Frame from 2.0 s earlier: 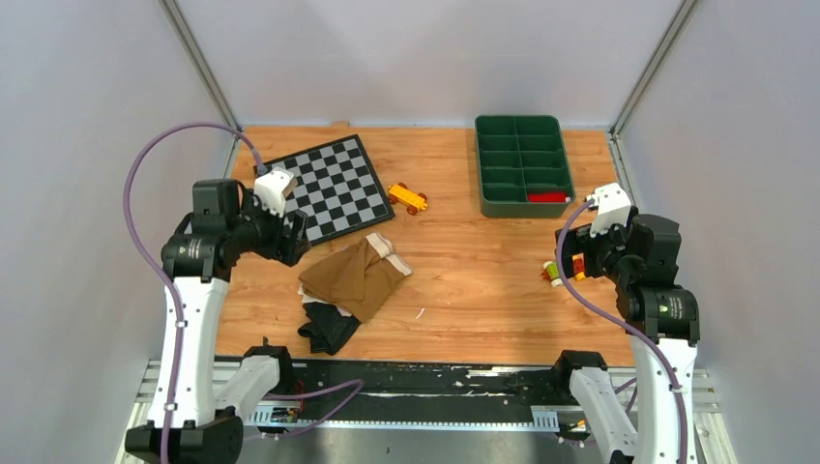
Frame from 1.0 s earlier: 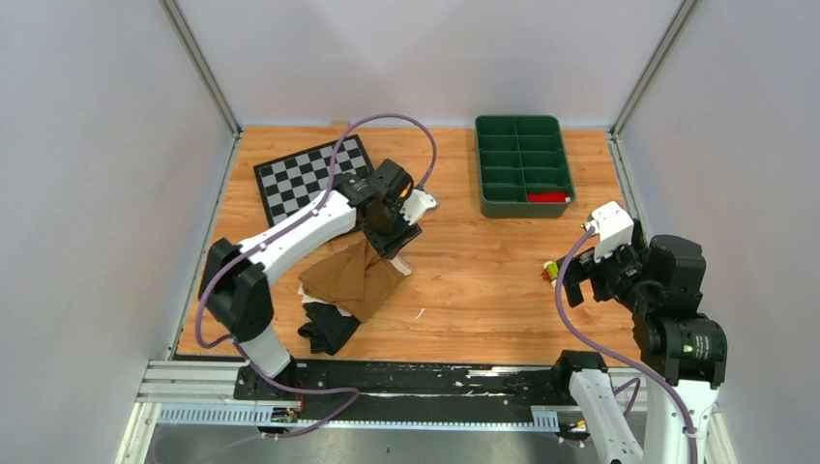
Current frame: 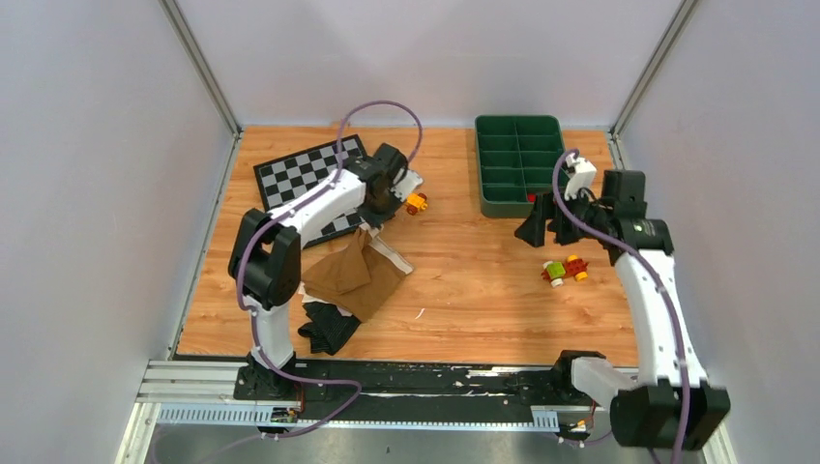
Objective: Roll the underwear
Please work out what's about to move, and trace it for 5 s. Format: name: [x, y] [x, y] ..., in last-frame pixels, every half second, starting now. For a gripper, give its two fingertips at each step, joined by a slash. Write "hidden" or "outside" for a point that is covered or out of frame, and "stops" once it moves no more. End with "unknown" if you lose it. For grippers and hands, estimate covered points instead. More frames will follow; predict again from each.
brown underwear with cream waistband: [356, 274] [356, 271] [356, 270] [356, 270] [356, 270] [361, 268] [388, 248] [439, 265] [500, 290] [507, 290] [507, 290]
pink and cream garment: [340, 290] [340, 290] [340, 290] [340, 290] [340, 290] [342, 288] [350, 282] [352, 279] [352, 279] [348, 281] [329, 290]
black striped garment: [334, 313] [334, 313] [334, 313] [334, 313] [334, 313] [339, 310] [357, 302] [363, 300] [363, 300] [360, 297] [346, 297]
robot's left gripper: [374, 226]/[374, 226] [349, 217]/[349, 217] [344, 221]/[344, 221] [349, 226]/[349, 226] [351, 225]/[351, 225] [351, 224]/[351, 224] [359, 207]/[359, 207] [402, 255]/[402, 255] [402, 249]/[413, 255] [366, 262]/[378, 262] [330, 265]/[342, 264]
robot's right gripper: [516, 233]/[545, 228] [439, 251]/[458, 254] [403, 261]/[418, 265] [398, 264]/[410, 269] [391, 263]/[404, 271] [413, 260]/[414, 260] [443, 227]/[444, 226] [489, 255]/[489, 254] [538, 246]/[539, 246] [547, 242]/[548, 242] [554, 238]/[555, 238]

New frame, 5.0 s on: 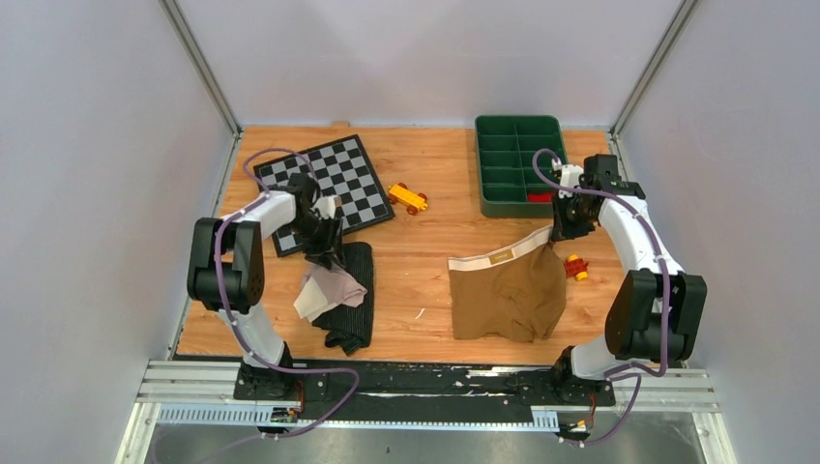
brown underwear with cream waistband: [507, 290] [507, 290] [507, 290] [507, 290] [507, 290] [504, 282] [479, 222] [456, 284] [452, 281] [457, 256] [456, 277]
robot's left gripper: [332, 266]/[344, 265] [393, 230]/[406, 234] [434, 254]/[442, 253] [449, 257]/[459, 255] [440, 262]/[450, 260] [451, 261]/[451, 261] [412, 203]/[412, 203] [388, 250]/[388, 250] [391, 245]/[391, 245] [399, 209]/[399, 209] [390, 239]/[390, 239]
robot's right gripper: [554, 238]/[555, 238] [553, 237]/[554, 237] [551, 239]/[552, 239] [549, 238]/[550, 238] [548, 238]/[549, 238] [548, 238]/[549, 238] [543, 216]/[544, 216] [524, 251]/[525, 251] [512, 254]/[513, 254] [525, 233]/[526, 233] [522, 262]/[523, 262]

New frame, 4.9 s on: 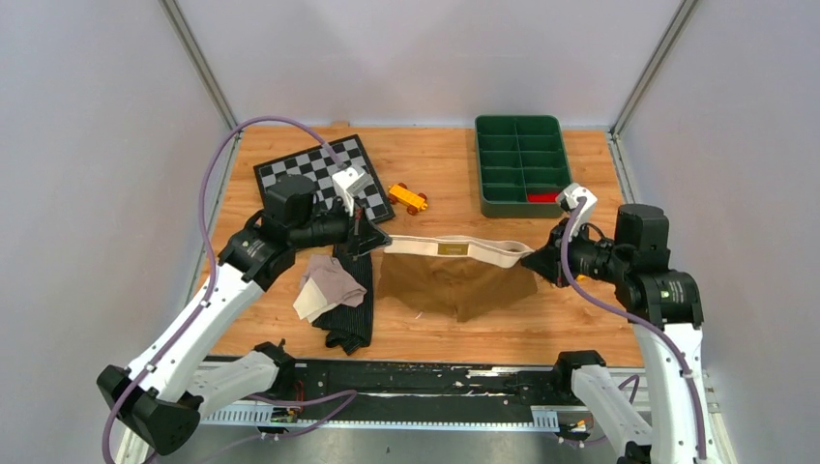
robot's left gripper: [391, 238]/[391, 238] [401, 228]/[406, 229] [397, 222]/[407, 224] [394, 263]/[402, 264] [400, 248]/[408, 250] [399, 247]/[408, 248] [394, 256]/[401, 258] [382, 294]/[392, 295] [388, 263]/[397, 265] [412, 239]/[413, 239] [409, 238]/[412, 238]
robot's right gripper: [522, 260]/[523, 259] [510, 244]/[523, 244] [530, 249]/[539, 249] [518, 263]/[522, 263] [515, 281]/[516, 281] [523, 298]/[524, 297] [513, 248]/[514, 248] [515, 253]/[516, 253] [519, 239]/[520, 238] [519, 248]/[519, 247] [518, 246]/[519, 246]

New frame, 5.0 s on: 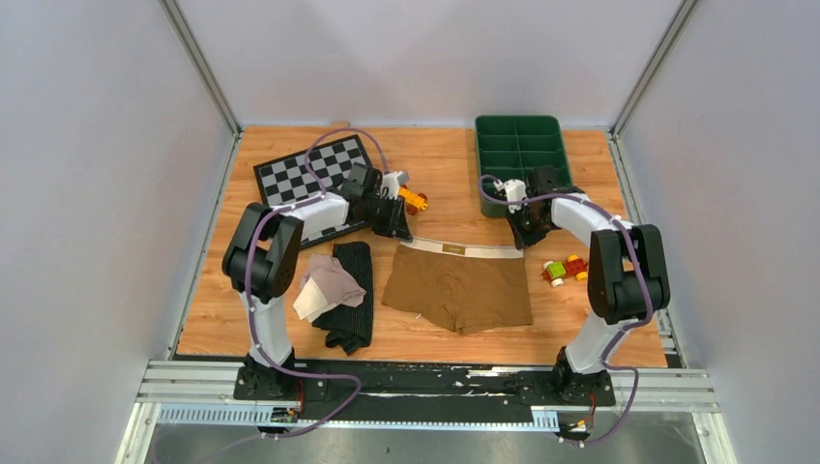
pink and cream garment: [329, 287] [329, 287] [329, 287] [329, 287] [327, 287] [307, 285] [294, 283] stops
black striped garment: [346, 297] [346, 297] [346, 297] [346, 297] [346, 297] [323, 300] [308, 301] stops
robot's left gripper: [410, 239]/[412, 239] [398, 263]/[401, 264] [391, 267]/[397, 267] [355, 276]/[360, 283] [366, 295]/[368, 300] [340, 299]/[342, 305] [366, 262]/[367, 271] [397, 306]/[399, 311] [400, 307]/[402, 311] [385, 309]/[387, 312] [375, 301]/[377, 307]
robot's right gripper: [518, 247]/[519, 246] [522, 243]/[523, 242] [532, 243]/[533, 242] [545, 248]/[547, 247] [544, 253]/[547, 252] [542, 255]/[544, 254] [540, 255]/[543, 254] [529, 259]/[532, 257] [508, 267]/[508, 266] [515, 272]/[516, 271] [515, 265]/[516, 265]

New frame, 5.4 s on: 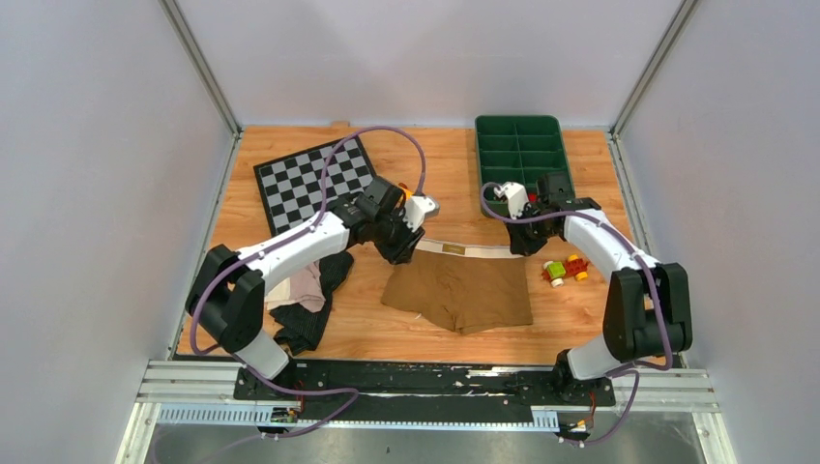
robot's left gripper: [405, 254]/[410, 261] [415, 250]/[421, 253] [413, 239]/[418, 243] [417, 229]/[421, 233] [397, 240]/[402, 246] [389, 278]/[392, 283] [380, 270]/[382, 275] [377, 249]/[379, 254] [389, 239]/[393, 246] [408, 238]/[416, 241] [413, 242]/[418, 245]
robot's right gripper: [512, 251]/[513, 250] [514, 255]/[515, 254] [515, 253]/[516, 252] [520, 258]/[521, 257] [522, 275]/[523, 274] [513, 311]/[513, 309] [511, 316]/[511, 315] [476, 324]/[476, 323] [486, 291]/[486, 290] [502, 263]/[503, 262] [519, 268]/[519, 268]

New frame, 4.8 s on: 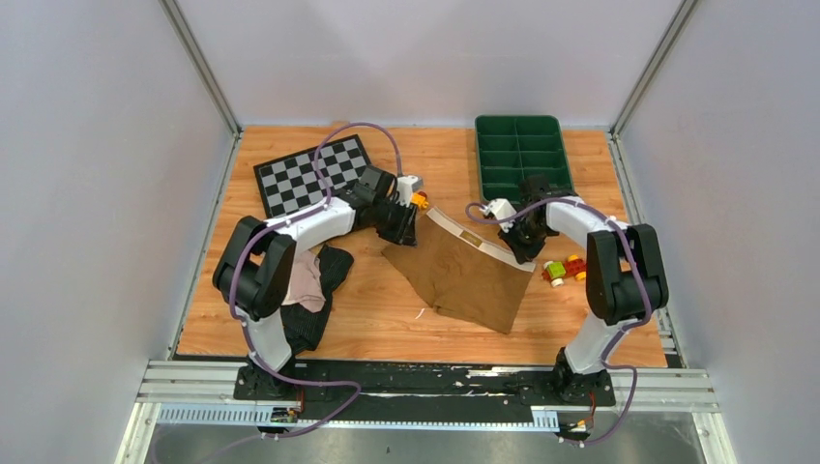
brown underwear with cream waistband: [463, 270] [462, 273] [458, 281] [454, 288] [454, 286] [454, 285] [447, 281] stops
robot's left gripper: [410, 242]/[416, 245] [412, 242]/[417, 245] [412, 231]/[416, 235] [401, 250]/[406, 255] [407, 250]/[413, 251] [408, 250]/[414, 251] [409, 236]/[415, 237] [385, 236]/[391, 240] [360, 245]/[369, 258] [399, 267]/[403, 276] [394, 220]/[404, 226]
robot's right gripper: [518, 263]/[519, 262] [518, 276]/[518, 275] [505, 308]/[506, 308] [496, 271]/[496, 270] [460, 225]/[460, 224] [468, 224]/[469, 223] [475, 227]/[476, 226] [490, 261]/[490, 259] [501, 319]/[501, 315] [497, 308]/[497, 306] [458, 262]/[462, 243]

